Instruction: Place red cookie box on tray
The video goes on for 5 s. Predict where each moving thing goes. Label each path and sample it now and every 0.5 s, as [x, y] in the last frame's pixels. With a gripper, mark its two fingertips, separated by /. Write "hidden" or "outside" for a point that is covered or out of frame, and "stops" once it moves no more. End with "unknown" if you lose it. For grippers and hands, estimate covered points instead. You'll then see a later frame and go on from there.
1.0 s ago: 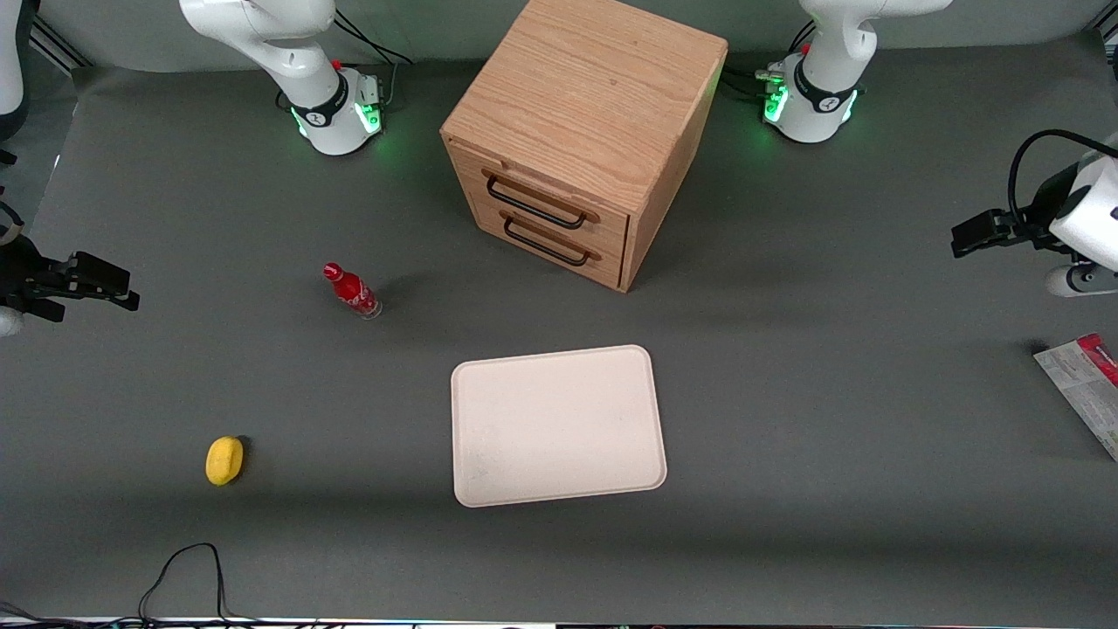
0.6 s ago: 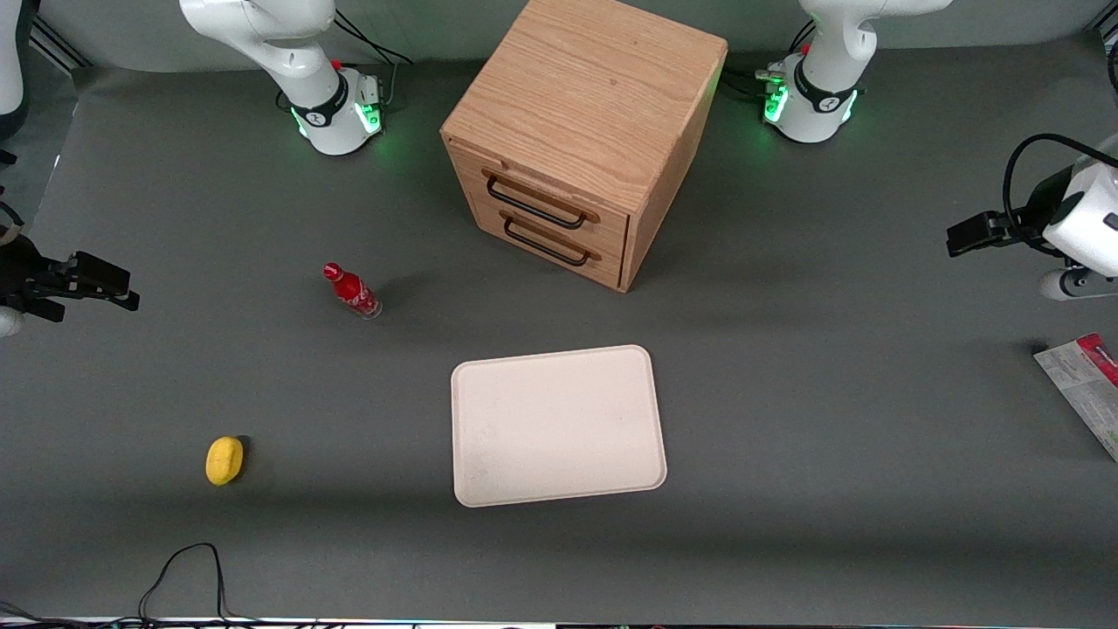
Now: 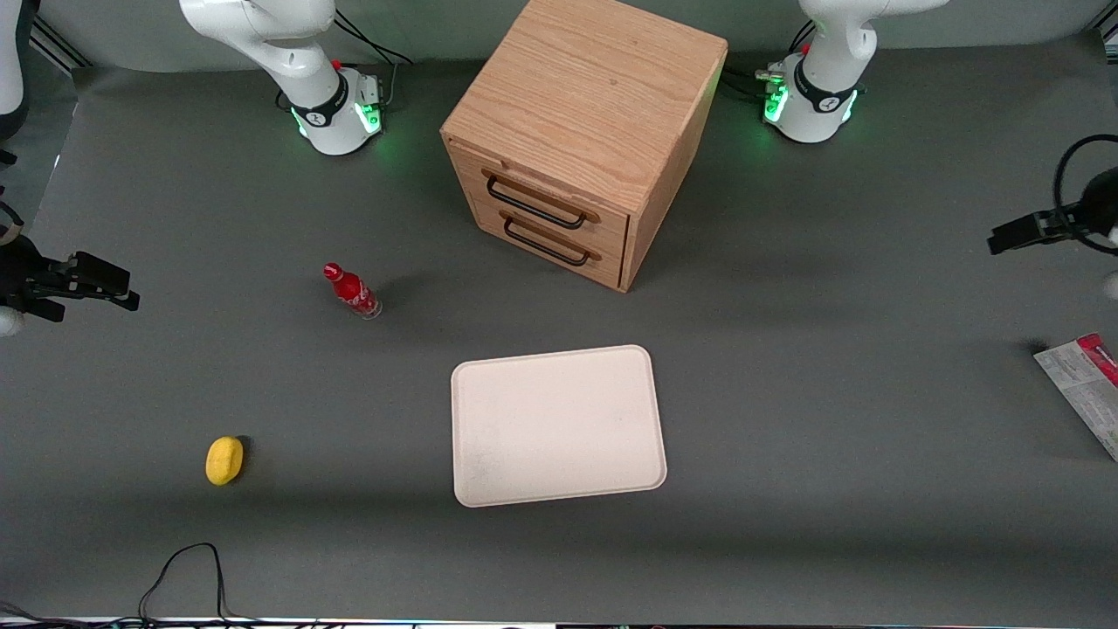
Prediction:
red cookie box: [1102, 397] [1102, 397] [1102, 397] [1102, 397] [1102, 397] [1102, 397] [1102, 397] [1102, 397] [1102, 397] [1107, 393] [1112, 336]
gripper: [984, 247]/[1056, 234] outside outside outside outside outside [1116, 409]/outside [1103, 414]/outside [1108, 409]/outside outside outside

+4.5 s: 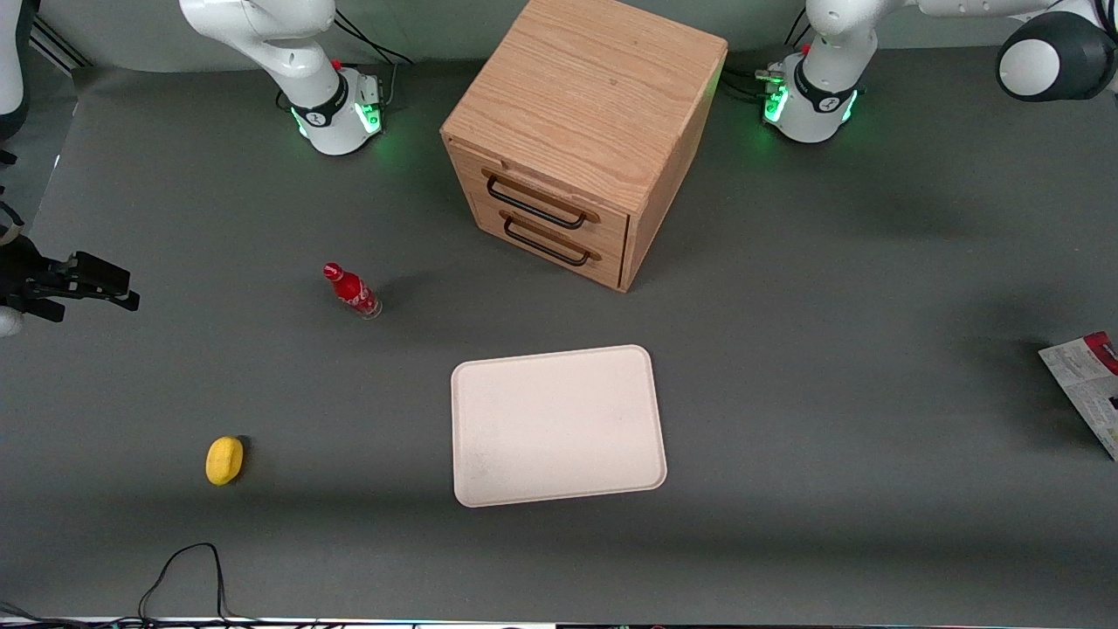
red cookie box: [1107, 393] [1112, 333] [1115, 276] [1019, 283] [860, 319] [684, 371] [640, 394] [632, 400] stops
gripper: outside outside outside [1064, 292]/[1067, 292] [827, 328]/[829, 327] [657, 381]/[659, 381] [640, 405]/[642, 405] [630, 406]/[632, 406] [622, 407]/[645, 407] [610, 407]/[661, 406] [618, 401]/[670, 399]

